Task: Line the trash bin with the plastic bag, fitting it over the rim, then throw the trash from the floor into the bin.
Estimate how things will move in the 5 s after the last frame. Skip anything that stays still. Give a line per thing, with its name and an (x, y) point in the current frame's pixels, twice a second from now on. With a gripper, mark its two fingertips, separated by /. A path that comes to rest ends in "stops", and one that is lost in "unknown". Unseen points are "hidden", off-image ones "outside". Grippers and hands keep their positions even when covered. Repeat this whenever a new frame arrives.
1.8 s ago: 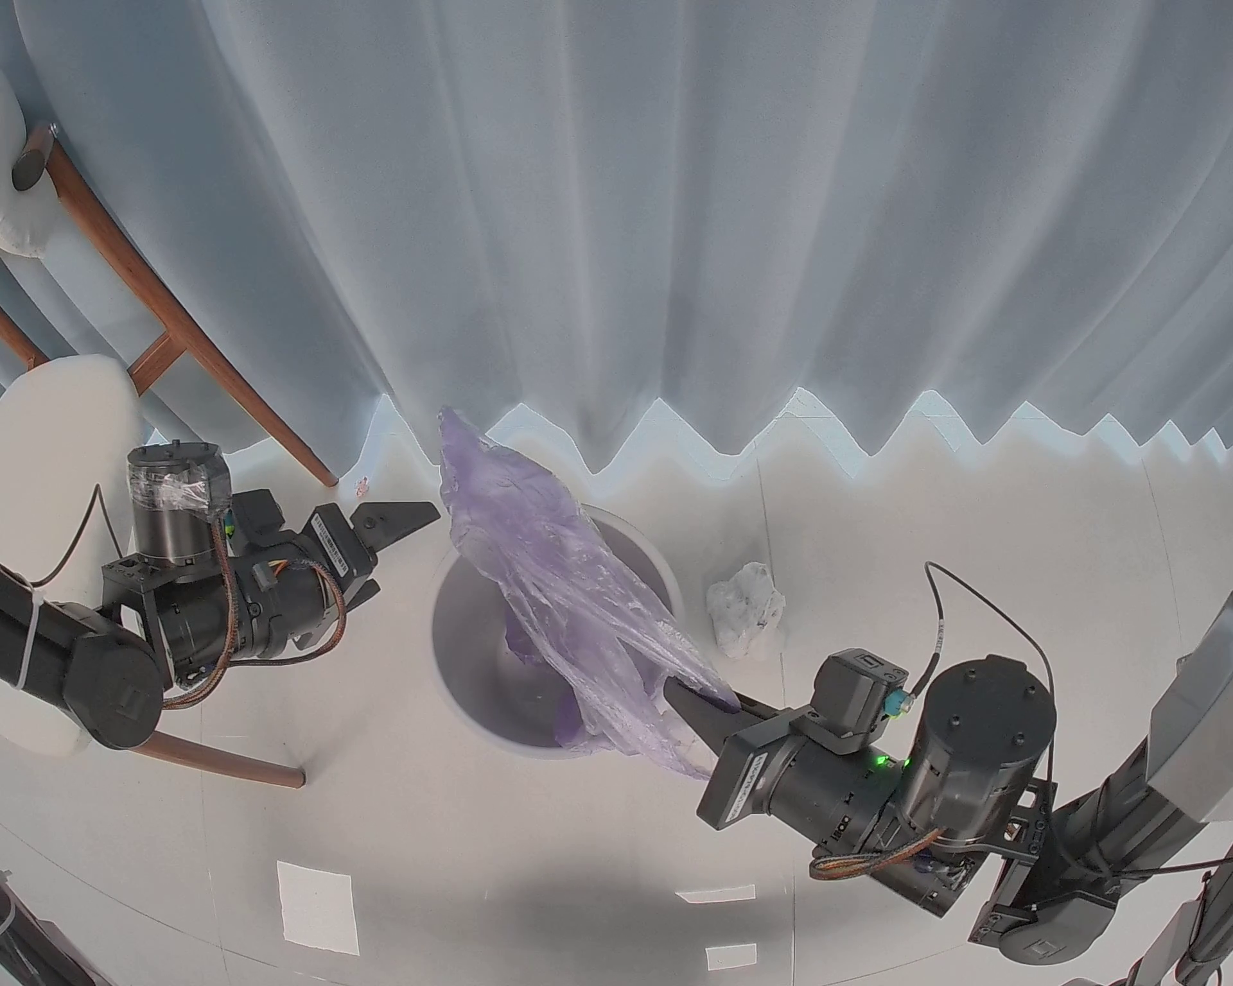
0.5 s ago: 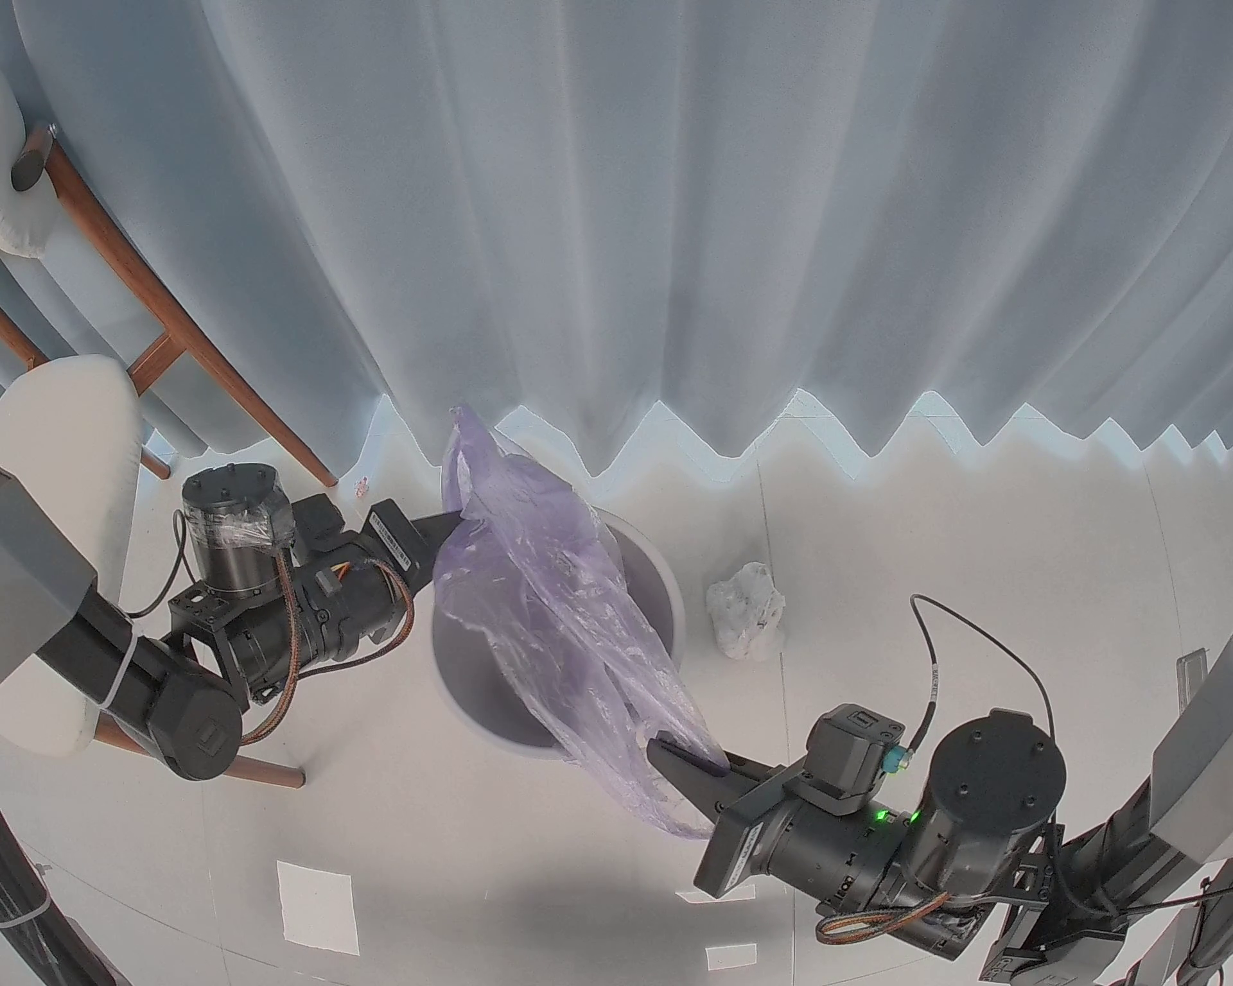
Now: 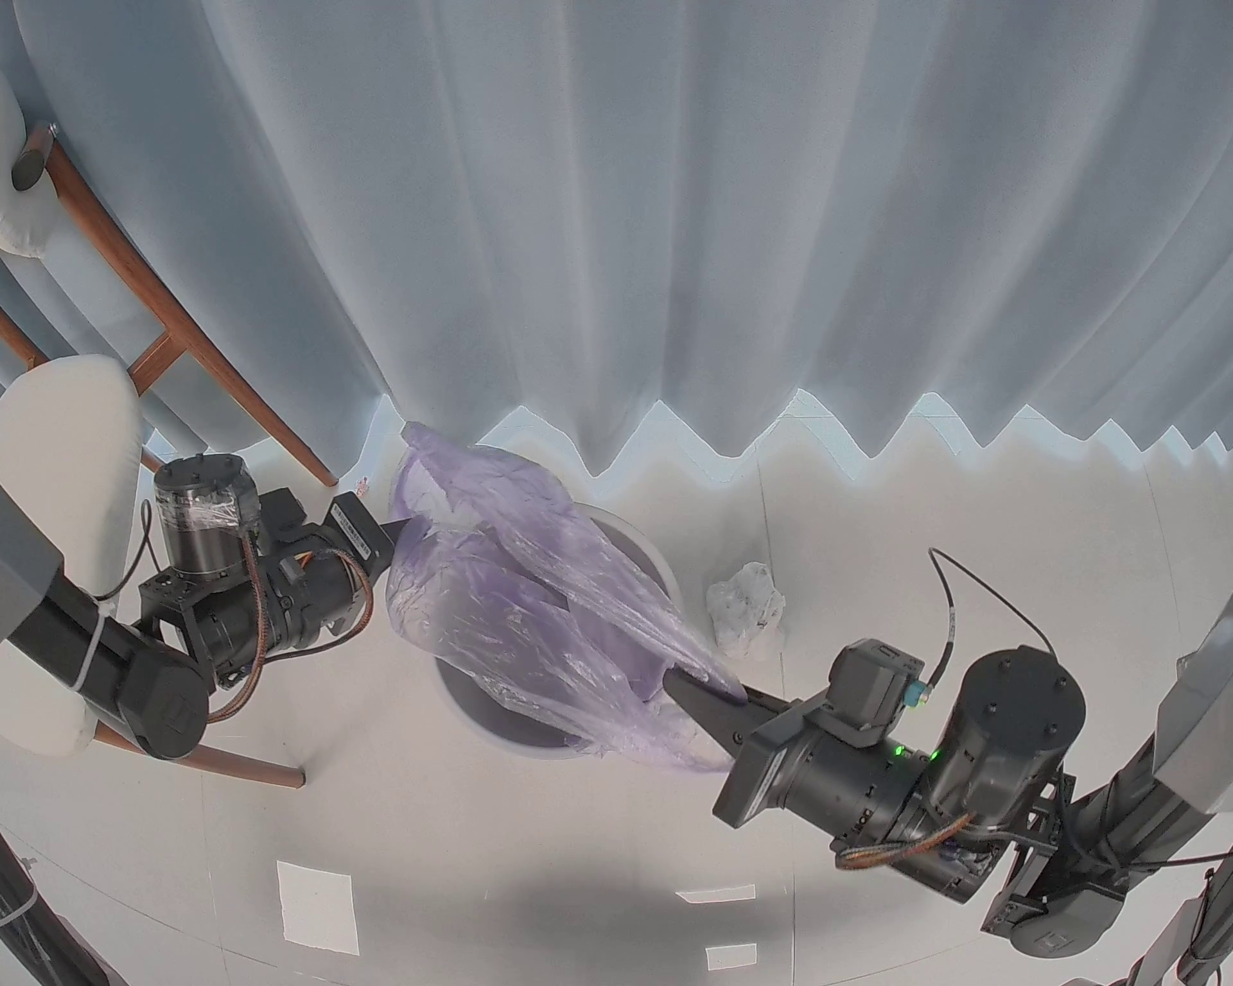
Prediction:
purple plastic bag: (549, 609) (537, 597) (551, 634) (567, 602) (584, 571) (594, 553) (596, 556) (597, 568) (596, 566) (596, 570) (600, 577)
robot's left gripper: (420, 528)/(422, 525) (405, 540)/(408, 536) (442, 593)/(445, 590) (452, 652)/(455, 650) (456, 598)/(459, 595) (439, 566)/(442, 563) (456, 577)/(458, 574) (494, 604)/(497, 601) (503, 600)/(505, 598) (503, 622)/(516, 612) (418, 548)/(477, 499)
robot's right gripper: (673, 682)/(679, 680) (680, 580)/(685, 579) (691, 595)/(696, 595) (698, 620)/(703, 619) (734, 528)/(738, 529) (725, 465)/(730, 467) (692, 560)/(766, 600) (647, 599)/(725, 658) (599, 617)/(682, 673) (639, 645)/(643, 648) (646, 663)/(652, 665)

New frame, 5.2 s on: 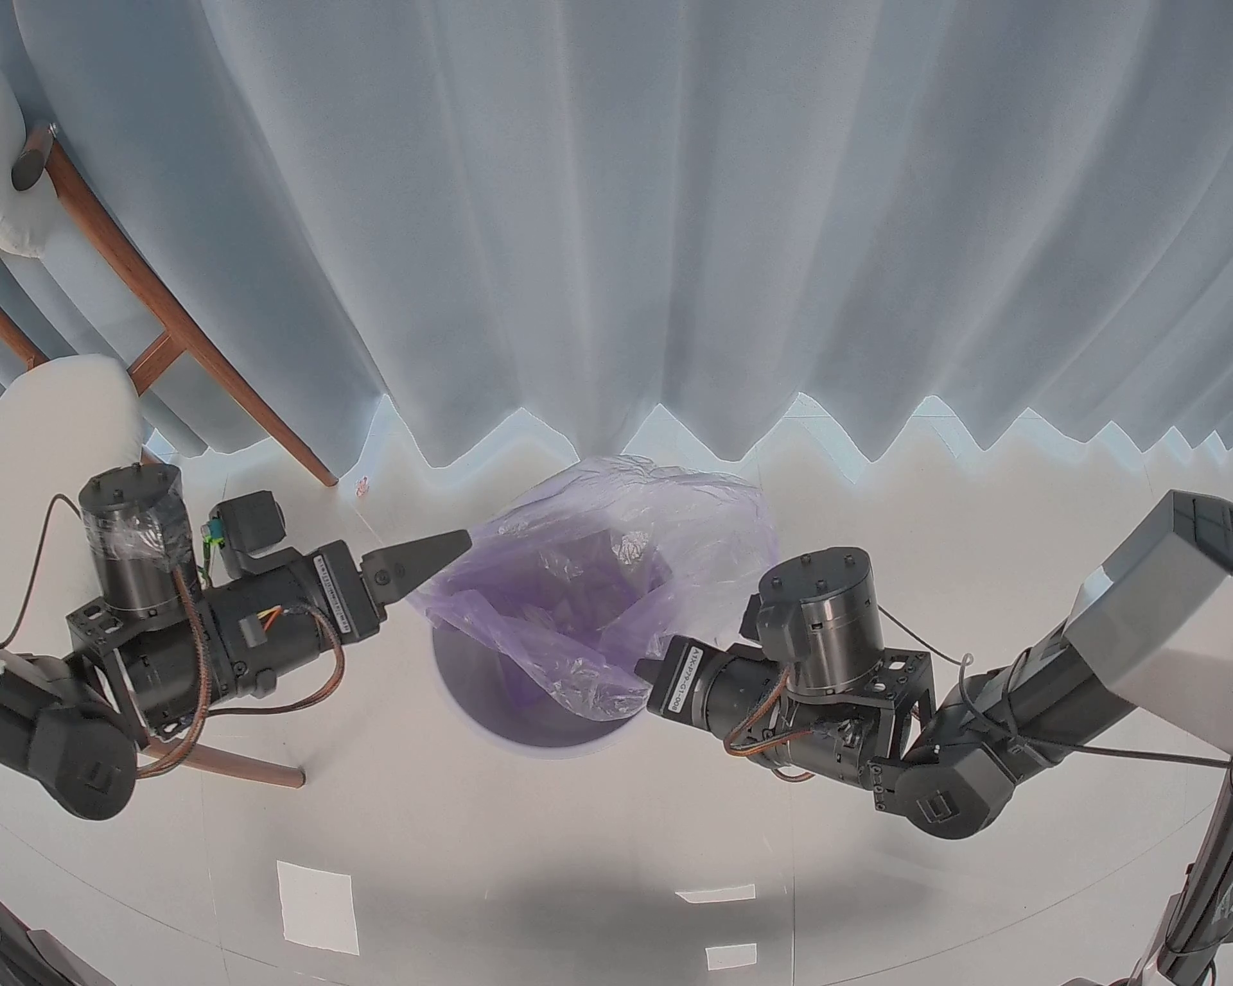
purple plastic bag: (601, 580) (603, 582) (605, 584) (605, 587) (595, 592) (582, 565) (573, 539) (582, 552) (582, 580) (574, 608) (563, 620)
robot's left gripper: (387, 568)/(461, 539) (366, 551)/(442, 573) (395, 530)/(466, 552) (443, 512)/(513, 530) (458, 515)/(462, 516) (420, 521)/(423, 518) (418, 461)/(421, 458) (417, 486)/(420, 483) (412, 564)/(414, 561) (388, 624)/(391, 621) (383, 639)/(386, 636)
robot's right gripper: (644, 670)/(649, 672) (637, 669)/(643, 670) (635, 691)/(640, 692) (620, 707)/(626, 708) (625, 723)/(630, 724) (704, 584)/(708, 586) (747, 489)/(751, 493) (761, 519)/(763, 522) (764, 575)/(767, 577) (767, 635)/(770, 637) (751, 689)/(754, 690)

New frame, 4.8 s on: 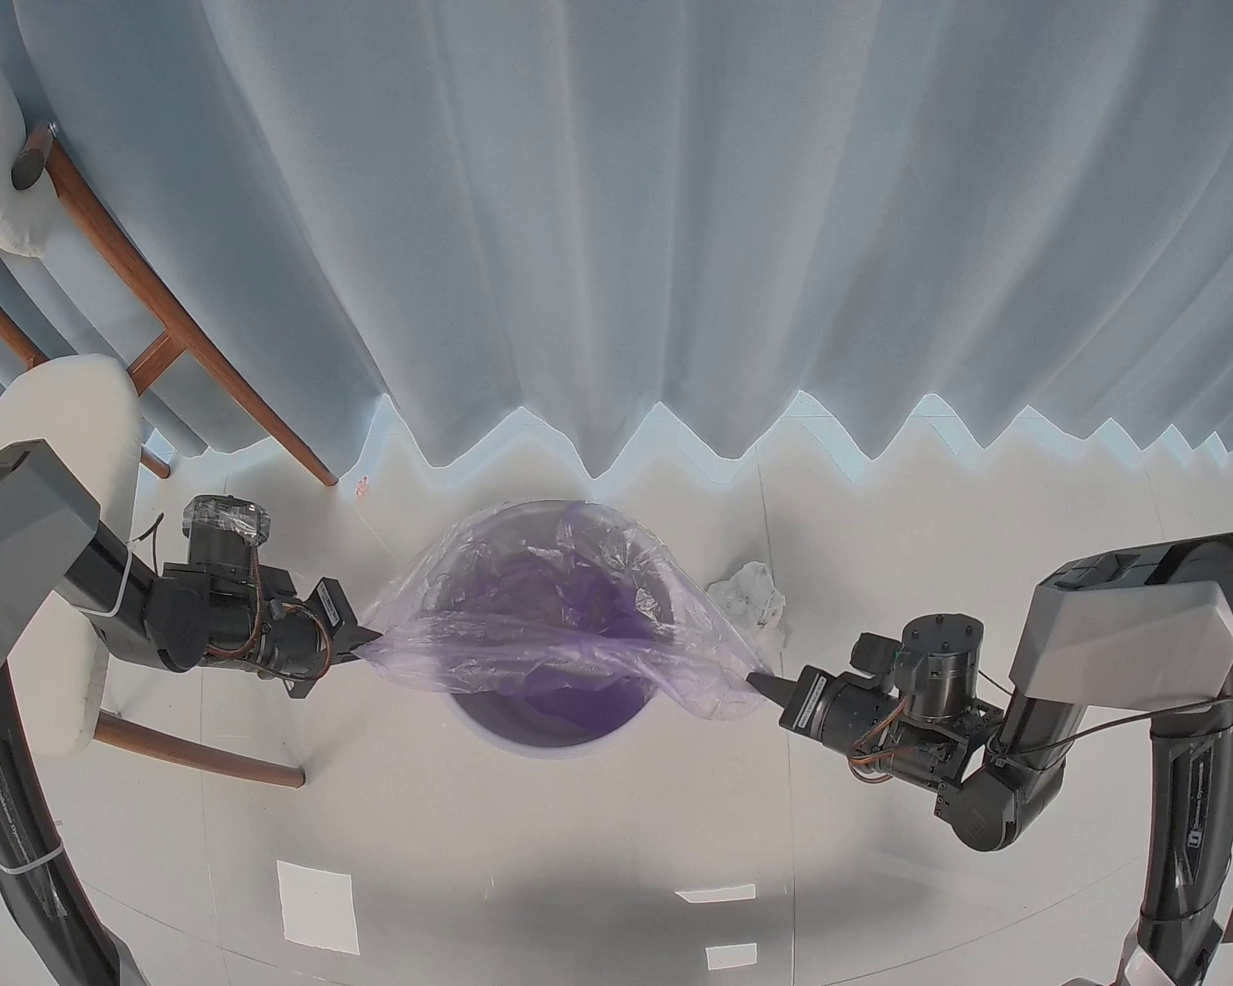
robot's left gripper: (382, 645)/(385, 642) (389, 645)/(391, 642) (364, 662)/(410, 608) (343, 606)/(383, 554) (305, 548)/(323, 511) (284, 539)/(300, 547) (256, 529)/(252, 568) (259, 537)/(245, 593) (264, 548)/(250, 609) (293, 596)/(291, 648) (339, 658)/(355, 702)
robot's right gripper: (754, 681)/(757, 682) (750, 674)/(754, 676) (728, 659)/(764, 698) (731, 669)/(758, 708) (689, 679)/(723, 749) (647, 569)/(680, 696) (559, 602)/(607, 705) (539, 620)/(590, 708) (564, 613)/(585, 650) (572, 715)/(576, 718) (573, 782)/(578, 782)

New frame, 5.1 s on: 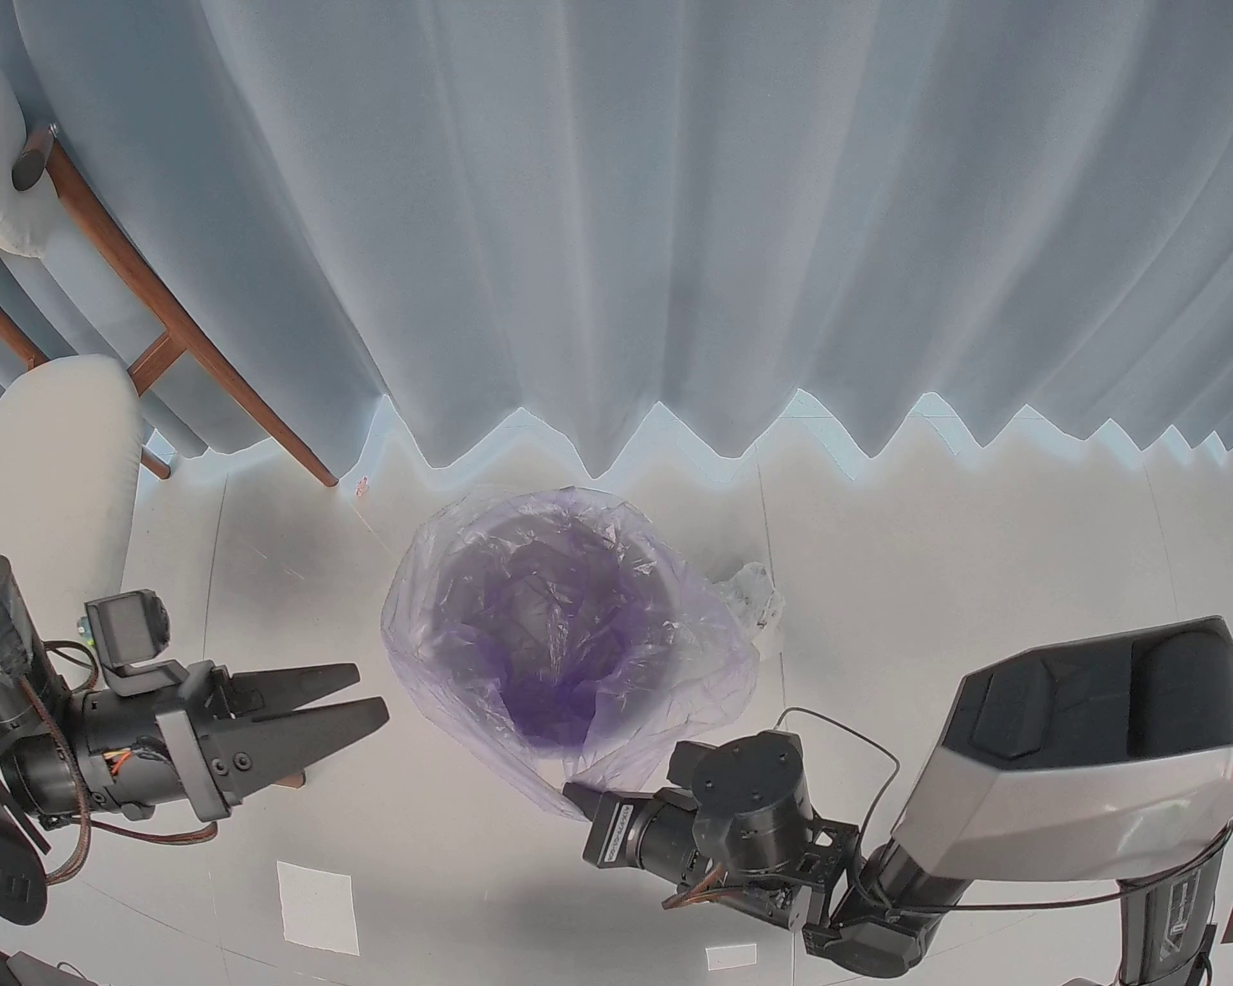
robot's left gripper: (352, 669)/(375, 710) (396, 723)/(437, 737) (403, 737)/(449, 736) (387, 719)/(431, 708) (376, 715)/(429, 691) (403, 693)/(445, 648) (433, 680)/(436, 677) (422, 687)/(424, 685) (421, 698)/(423, 696) stops
robot's right gripper: (570, 792)/(575, 793) (579, 850)/(584, 849) (535, 850)/(618, 843) (628, 778)/(696, 783) (667, 728)/(723, 759) (663, 737)/(720, 767) (659, 741)/(716, 771) (673, 729)/(730, 760) (700, 739)/(703, 741) (704, 729)/(723, 739) (653, 744)/(708, 778)

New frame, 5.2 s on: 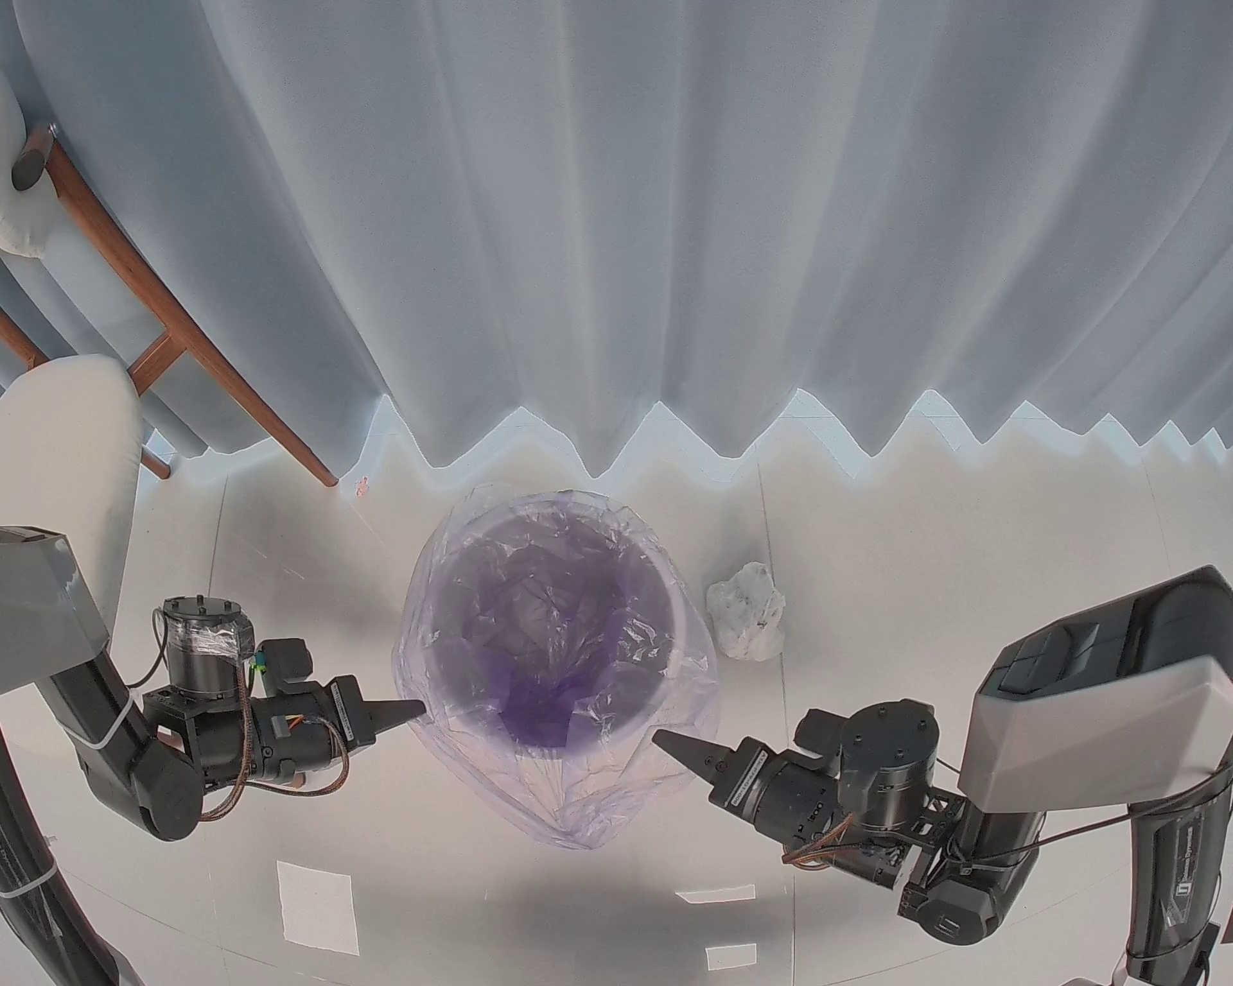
purple plastic bag: (557, 662) (561, 664) (560, 662) (559, 659) (559, 652) (559, 647) (560, 647) (561, 658) (561, 686) (561, 703) (561, 703)
round gray trash bin: (555, 628) (555, 628) (555, 628) (555, 628) (555, 628) (555, 628) (555, 628) (556, 640) (558, 671) (559, 689) (559, 689)
robot's left gripper: (419, 708)/(421, 707) (411, 727)/(413, 726) (406, 756)/(409, 755) (406, 749)/(409, 748) (398, 720)/(401, 719) (398, 730)/(401, 728) (356, 731)/(420, 710) (323, 661)/(387, 646) (257, 469)/(296, 420) (289, 507)/(346, 476) (369, 609)/(440, 609)
robot's right gripper: (661, 740)/(699, 764) (693, 765)/(697, 766) (691, 786)/(695, 787) (707, 773)/(711, 774) (710, 751)/(714, 753) (703, 754)/(726, 762) (687, 739)/(742, 774) (699, 760)/(752, 794) (699, 759)/(752, 792) (701, 753)/(754, 786) (698, 749)/(751, 782)

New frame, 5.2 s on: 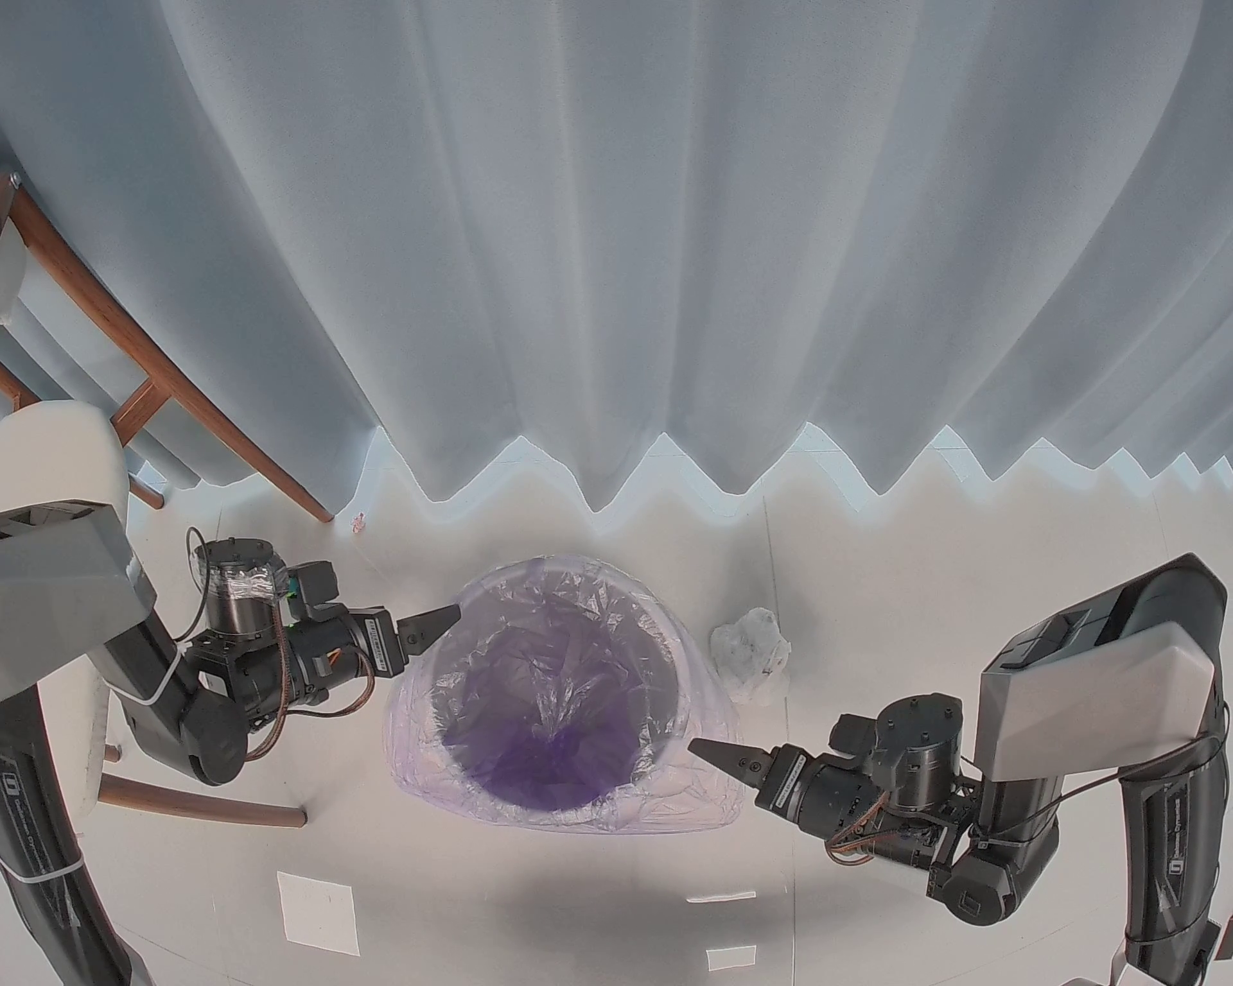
purple plastic bag: (561, 703) (551, 695) (591, 641) (612, 650) (611, 656) (614, 656) (616, 655) (610, 656) (601, 656) (587, 664) (584, 666)
round gray trash bin: (559, 689) (547, 680) (576, 634) (607, 655) (607, 655) (607, 655) (607, 655) (600, 656) (591, 656) (577, 664) (574, 666)
robot's left gripper: (383, 609)/(454, 610) (435, 602)/(447, 602) (432, 594)/(437, 594) (430, 585)/(434, 585) (433, 615)/(437, 614) (405, 614)/(462, 607) (350, 584)/(418, 567) (299, 411)/(356, 375) (153, 301)/(142, 257) (88, 279)/(50, 235) (83, 280)/(45, 239)
robot's right gripper: (697, 751)/(751, 782) (697, 752)/(751, 783) (695, 757)/(750, 786) (694, 755)/(749, 785) (693, 758)/(748, 786) (693, 760)/(748, 787) (694, 763)/(750, 790) (699, 738)/(754, 767) (719, 606)/(787, 625) (725, 610)/(789, 629) (742, 623)/(785, 639)

